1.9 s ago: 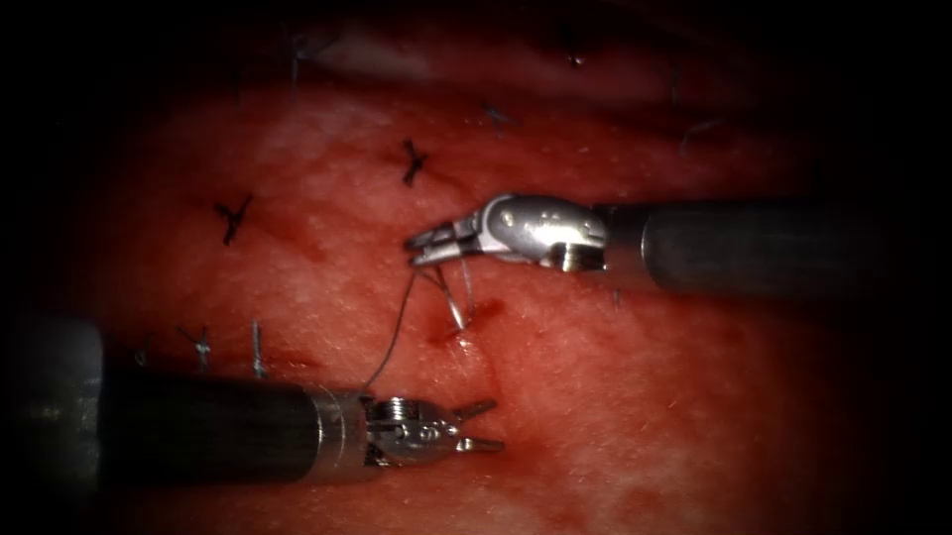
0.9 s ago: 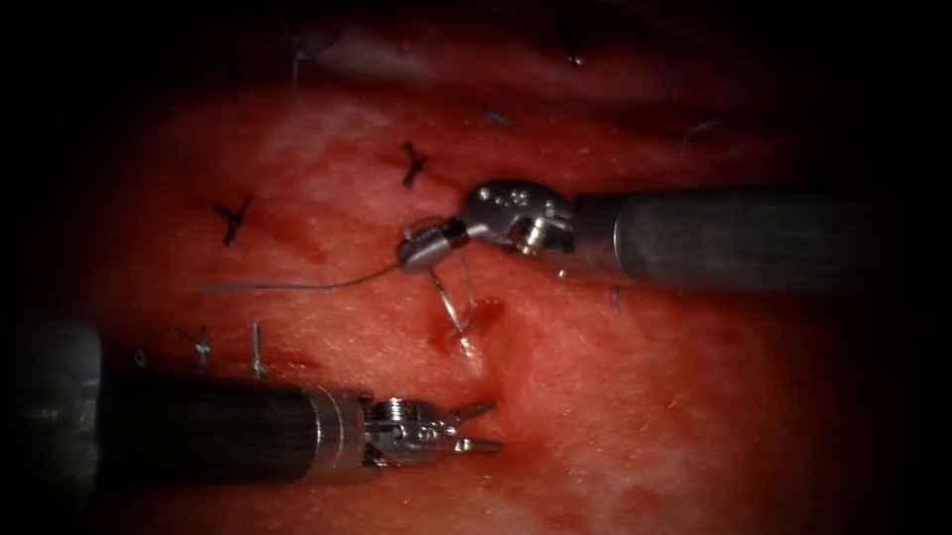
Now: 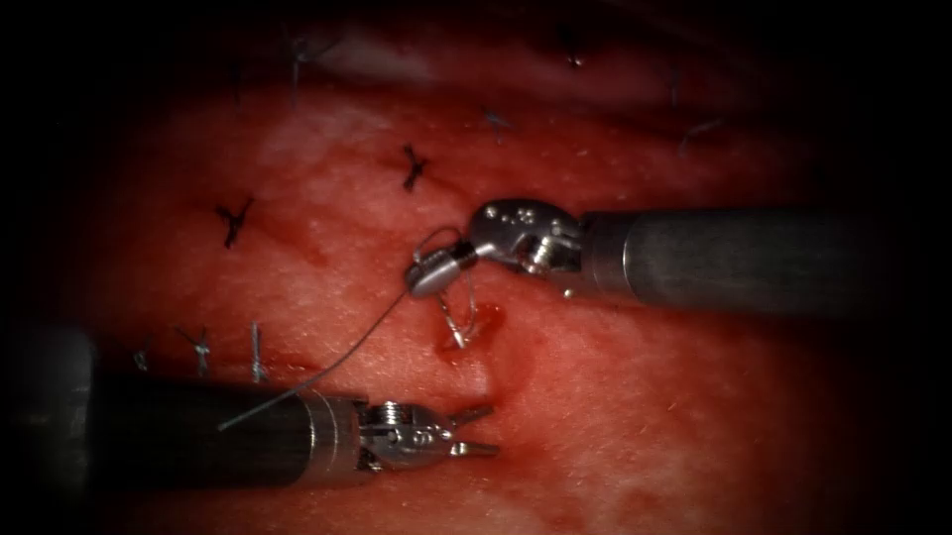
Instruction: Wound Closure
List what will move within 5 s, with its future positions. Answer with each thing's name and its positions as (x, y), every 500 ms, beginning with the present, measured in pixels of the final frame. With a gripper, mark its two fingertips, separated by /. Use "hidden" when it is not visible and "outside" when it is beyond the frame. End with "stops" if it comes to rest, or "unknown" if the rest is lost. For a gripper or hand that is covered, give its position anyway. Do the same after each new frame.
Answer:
curved suture needle: (451, 320) (451, 336) (463, 343) (466, 343) (457, 330) (457, 331) (458, 333) (467, 360) (479, 394) (490, 427) (482, 450)
grey suture thread: (384, 311) (443, 349) (431, 330) (423, 315) (421, 308) (420, 303) (418, 298) (400, 310) (377, 327) (354, 343) (338, 332)
left gripper: (491, 410)/(498, 450) (489, 413)/(492, 453) (472, 415)/(475, 454) (467, 406)/(472, 451) (480, 382)/(491, 440) (487, 369)/(494, 409) (493, 356)/(498, 379) (501, 382)/(505, 402) (511, 418)/(514, 438) (520, 454)/(523, 474) outside
right gripper: (406, 276)/(412, 293) (415, 303)/(421, 320) (439, 309)/(452, 340) (469, 307)/(486, 348) (506, 294)/(525, 339) (508, 306)/(525, 344) (511, 319)/(525, 348) (511, 319)/(523, 345) (510, 316)/(520, 340) (509, 313)/(517, 335) (499, 318)/(507, 354)

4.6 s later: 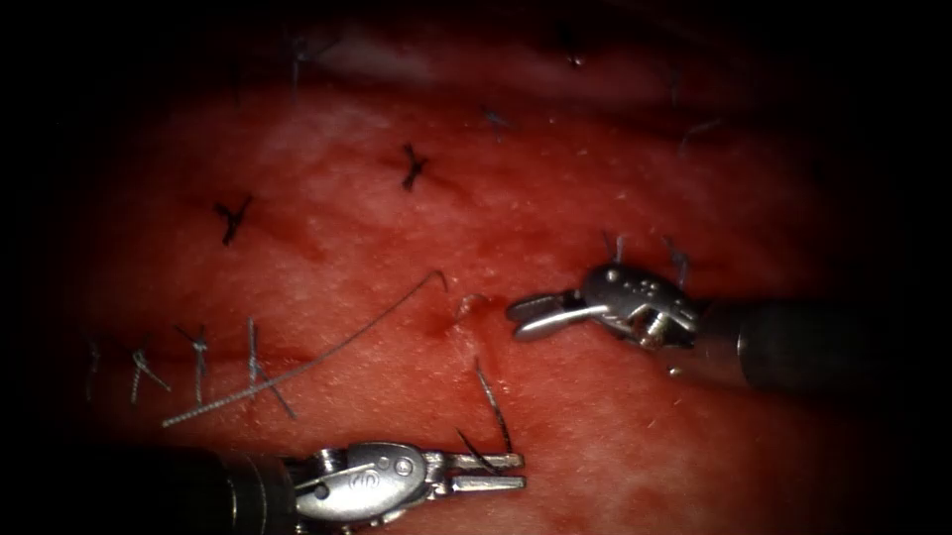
curved suture needle: (492, 434) (480, 454) (468, 475) (463, 484) (461, 481) (437, 459) (402, 448) (360, 453) (342, 462) (319, 453) (288, 422)
grey suture thread: (350, 346) (335, 328) (321, 310) (315, 297) (318, 295) (398, 257) (434, 254) (431, 309) (426, 345) (412, 344) (389, 295)
left gripper: (522, 461)/(525, 481) outside outside outside outside (458, 522)/(460, 533) (429, 518)/(432, 533) (388, 522)/(391, 533) outside outside (314, 500)/(317, 522)
right gripper: (509, 312)/(516, 334) (496, 319)/(504, 359) (484, 326)/(493, 384) (463, 333)/(472, 397) (465, 355)/(468, 376) (475, 383)/(477, 398) (475, 405)/(476, 420) (467, 432)/(469, 447) (460, 457)/(463, 472) (455, 455)/(462, 491) (460, 396)/(474, 474)

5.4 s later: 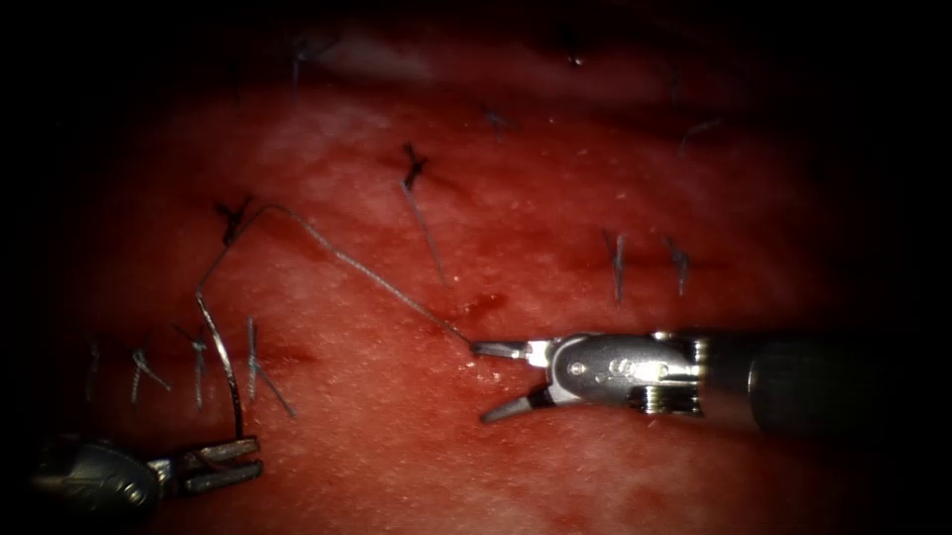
curved suture needle: (228, 376) (223, 377) (220, 378) (210, 380) (194, 403) (204, 447) (217, 459) (215, 461) (210, 461) (212, 463) (227, 470)
grey suture thread: (354, 265) (351, 265) (349, 274) (340, 274) (326, 276) (334, 296) (343, 299) stops
left gripper: (257, 444)/(260, 468) (254, 446)/(259, 470) (253, 447)/(256, 471) (242, 447)/(245, 472) (223, 470)/(228, 493) (230, 515)/(234, 532) (244, 524)/(247, 533) (242, 527)/(245, 533) (238, 529)/(241, 533) (236, 531)/(240, 533) outside
right gripper: (473, 348)/(482, 419) (486, 330)/(488, 397) (477, 360)/(479, 393) (473, 370)/(478, 407) (493, 318)/(496, 388) (480, 243)/(470, 301) (436, 235)/(423, 283) (425, 231)/(412, 267) (438, 232)/(430, 252) (444, 229)/(439, 242) (456, 220)/(451, 238)

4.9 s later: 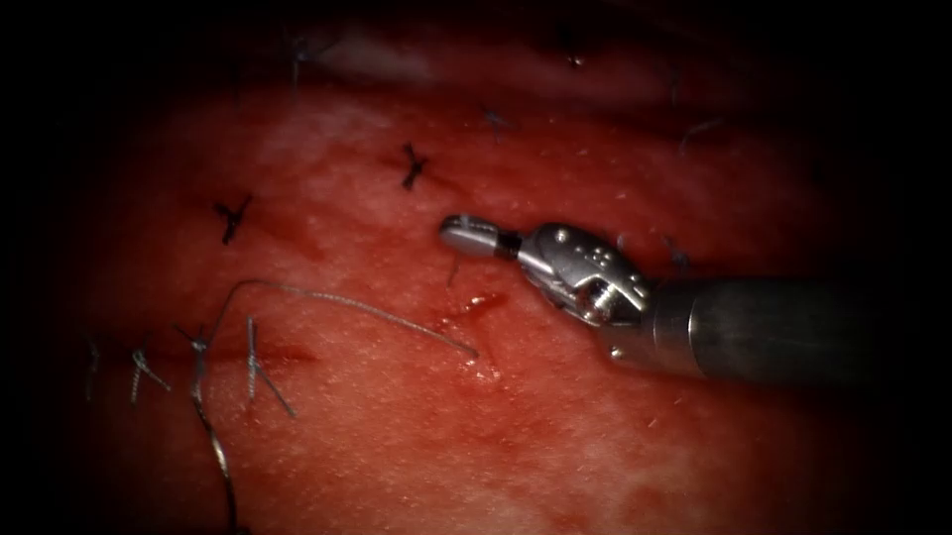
curved suture needle: (222, 467) (247, 484) (268, 498) (268, 498) (268, 498) (267, 498) (265, 496) (231, 495) (235, 475) (281, 429) (323, 391)
grey suture thread: (342, 300) (341, 303) (339, 305) (339, 305) (339, 305) (339, 305) (339, 305) (353, 336) (384, 334) (438, 320) (483, 308)
left gripper: outside outside (145, 412)/(188, 523) (199, 369)/(248, 462) (216, 368)/(253, 450) (228, 365)/(257, 442) (241, 369)/(263, 439) (238, 390)/(243, 412) (290, 355)/(293, 370) (366, 314)/(369, 328) (428, 286)/(431, 299)
right gripper: (446, 221)/(442, 235) (497, 212)/(488, 252) (534, 207)/(521, 267) (519, 214)/(503, 275) (513, 218)/(496, 279) (507, 221)/(491, 281) (504, 223)/(487, 283) (503, 226)/(486, 287) (498, 248)/(492, 269) (470, 277)/(468, 289) (442, 300)/(440, 315)

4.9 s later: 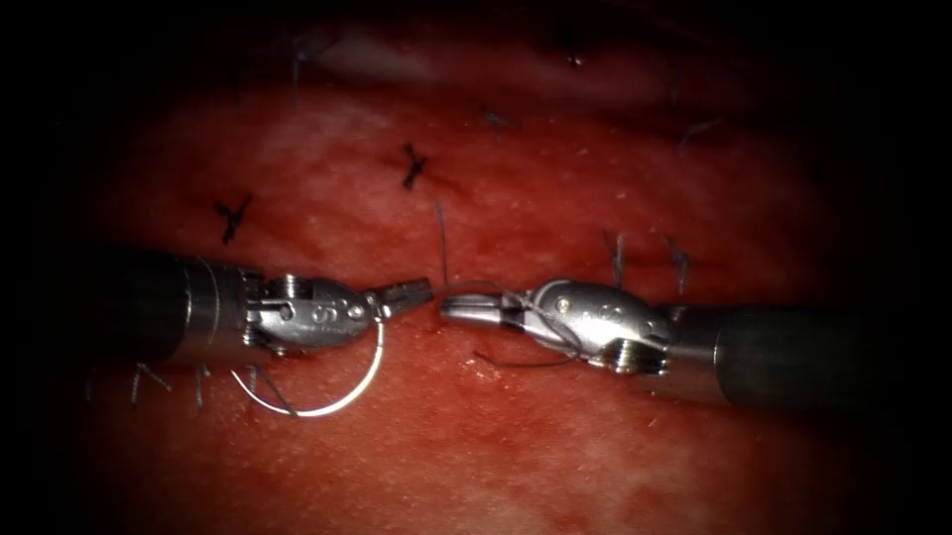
curved suture needle: (324, 389) (316, 397) (308, 405) (295, 384) (287, 358) (289, 354) (292, 351) (299, 350) (313, 364) (321, 379) (311, 380)
grey suture thread: (485, 308) (474, 311) (463, 315) (453, 310) stops
left gripper: (428, 282)/(431, 296) (428, 299)/(431, 312) (427, 316)/(430, 328) (419, 295)/(422, 308) (413, 277)/(415, 292) (414, 302)/(417, 314) (416, 326)/(420, 337) (428, 345)/(433, 356) (445, 338)/(449, 350) (449, 316)/(452, 327) (437, 308)/(440, 319)
right gripper: (443, 302)/(442, 314) (436, 291)/(434, 319) (428, 281)/(426, 323) (419, 292)/(416, 340) (412, 303)/(410, 354) (412, 293)/(408, 350) (412, 282)/(407, 346) (414, 274)/(405, 339) (429, 254)/(409, 314) (441, 240)/(417, 285) (423, 254)/(414, 270)

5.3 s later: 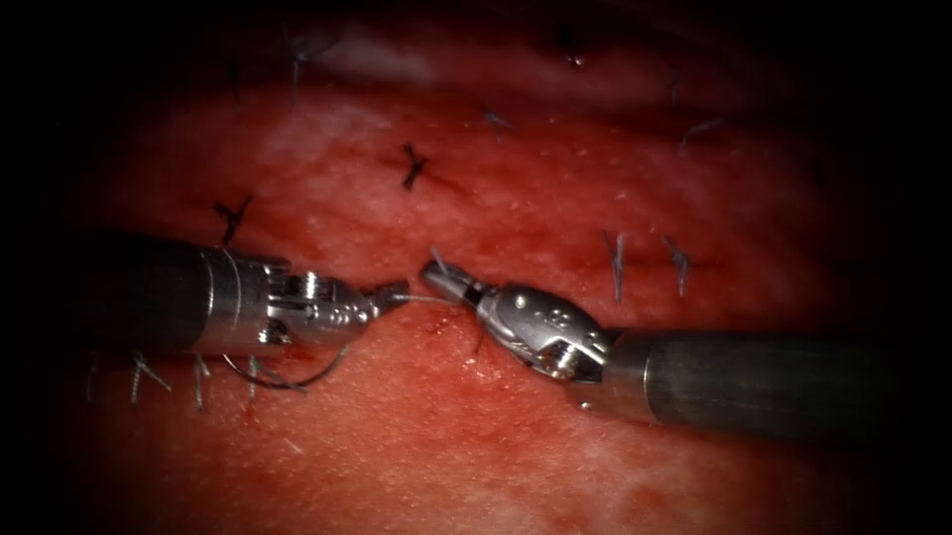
curved suture needle: (289, 373) (259, 260) (269, 193) (263, 164) (262, 144) (263, 143) (263, 177) (241, 273) (252, 336) (272, 355) (298, 353)
grey suture thread: (443, 302) (425, 265) (425, 238) (433, 239) (433, 242) (437, 246) (446, 258) (455, 299) (463, 320) (471, 331) (478, 333)
left gripper: (406, 282)/(409, 297) (382, 178)/(384, 193) (387, 119)/(387, 134) (378, 92)/(378, 106) (379, 69)/(379, 84) (378, 66)/(379, 81) (382, 101)/(382, 115) (373, 196)/(373, 211) (382, 259)/(382, 274) (397, 301)/(397, 316) (424, 316)/(424, 330)
right gripper: (427, 265)/(421, 275) (439, 293)/(431, 303) (454, 309)/(446, 320) (486, 359)/(479, 374) (487, 390)/(481, 403) (490, 404)/(485, 418) (497, 412)/(491, 425) (535, 396)/(514, 457) (503, 367)/(488, 426) (451, 320)/(445, 346) (436, 284)/(433, 296)

